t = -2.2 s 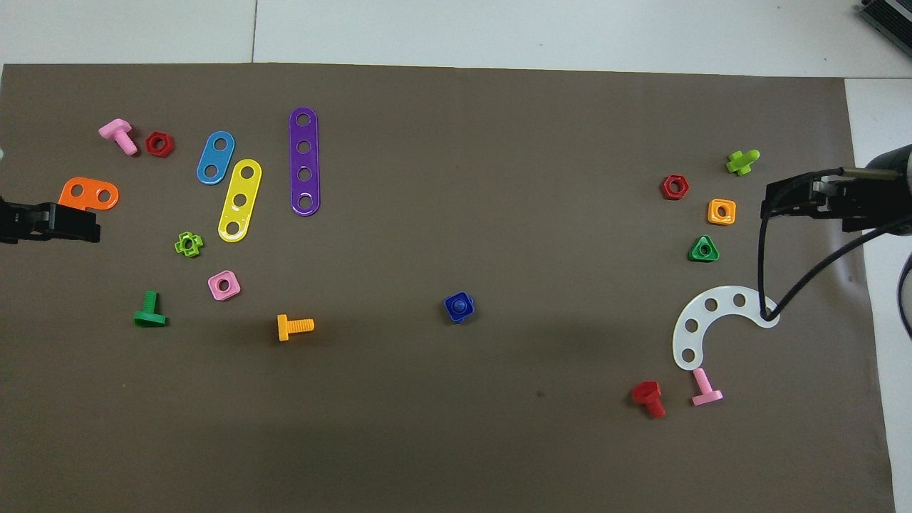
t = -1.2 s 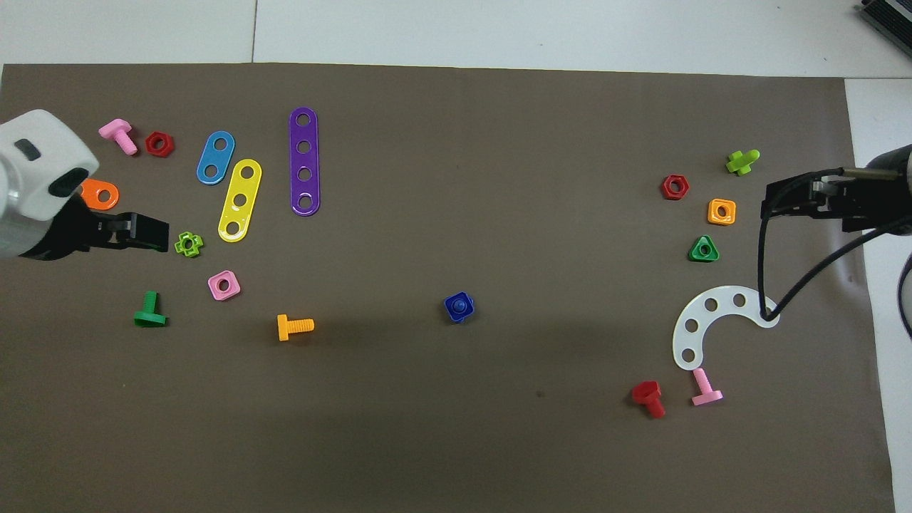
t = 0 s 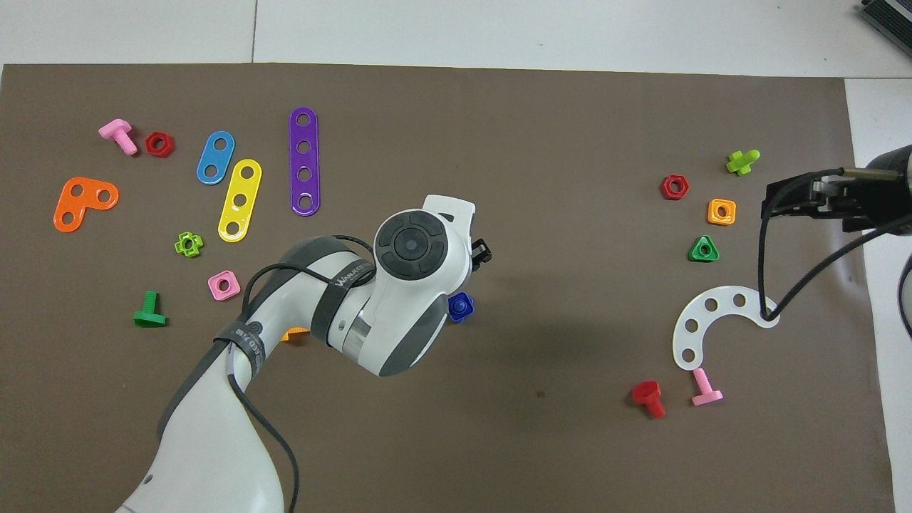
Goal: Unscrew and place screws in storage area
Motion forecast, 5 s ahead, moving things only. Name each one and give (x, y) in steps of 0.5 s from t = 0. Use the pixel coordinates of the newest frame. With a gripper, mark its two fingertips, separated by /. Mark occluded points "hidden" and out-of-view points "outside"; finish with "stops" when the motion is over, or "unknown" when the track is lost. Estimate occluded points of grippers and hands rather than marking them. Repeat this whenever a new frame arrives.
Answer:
blue square nut: (459, 306) hidden hidden hidden hidden (370, 243) (270, 235) (274, 260) (279, 269) stops
robot's left gripper: (471, 261)/(433, 285) (468, 273)/(437, 292) (472, 294)/(443, 309) (467, 296)/(446, 308) (469, 280)/(446, 292) (365, 219)/(337, 228) (274, 232)/(249, 231) (289, 255)/(245, 253) (199, 240)/(142, 242) (99, 249)/(31, 251) (99, 263)/(22, 265)
robot's right gripper: (847, 220)/(769, 210) (847, 220)/(769, 210) (847, 220)/(769, 210) (847, 220)/(769, 210) (849, 220)/(771, 209) (841, 220)/(765, 211) (716, 239)/(649, 232) (570, 266)/(513, 258) (513, 275)/(463, 269) (492, 294)/(448, 292) (482, 296)/(447, 295)

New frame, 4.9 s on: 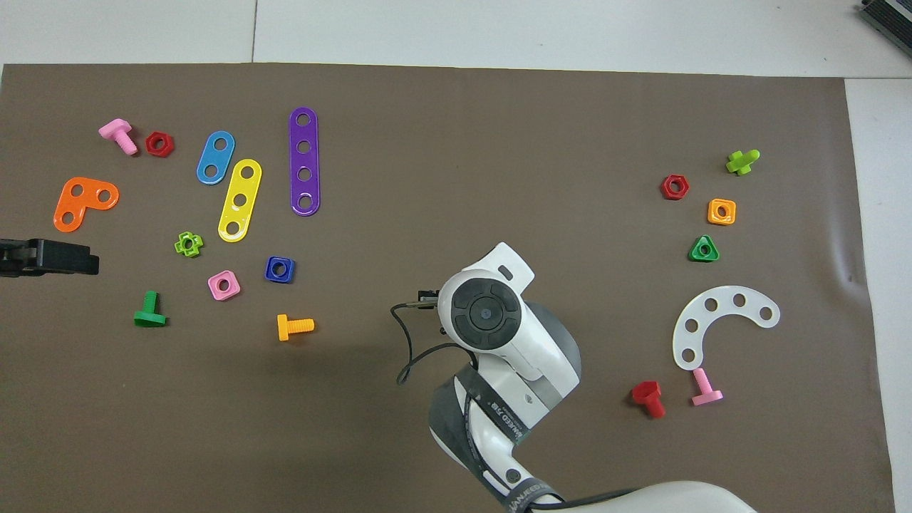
blue triangular-head screw: hidden hidden hidden hidden (537, 261) (613, 241) (652, 252) (655, 261) stops
robot's left gripper: (86, 263)/(9, 267) (98, 262)/(18, 262) (102, 253)/(20, 250) (104, 254)/(23, 251) (107, 258)/(26, 255) (117, 264)/(36, 261) (117, 265)/(37, 261) (116, 265)/(36, 262) (114, 266)/(34, 263) (111, 264)/(31, 261) (120, 259)/(42, 258)
robot's right gripper: (484, 296)/(447, 296) (475, 296)/(446, 295) (469, 295)/(454, 295) (474, 287)/(464, 287) (561, 242)/(551, 240) (637, 231)/(626, 229) (668, 238)/(658, 238) (671, 248)/(652, 246) (710, 227)/(656, 222) (801, 201)/(732, 190) (864, 198)/(785, 182)

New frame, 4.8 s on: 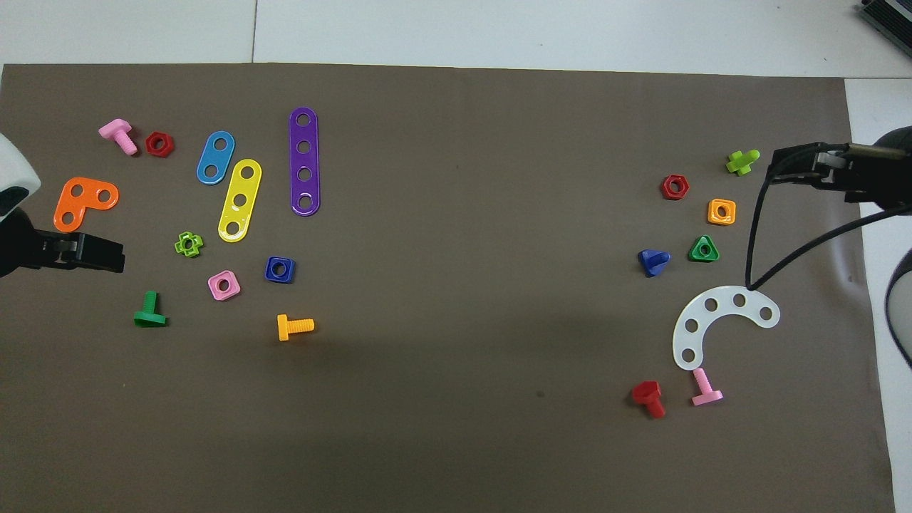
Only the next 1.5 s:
robot's right gripper: (851, 190)/(776, 174) (857, 229)/(777, 213) (850, 233)/(770, 218) (846, 235)/(767, 223)

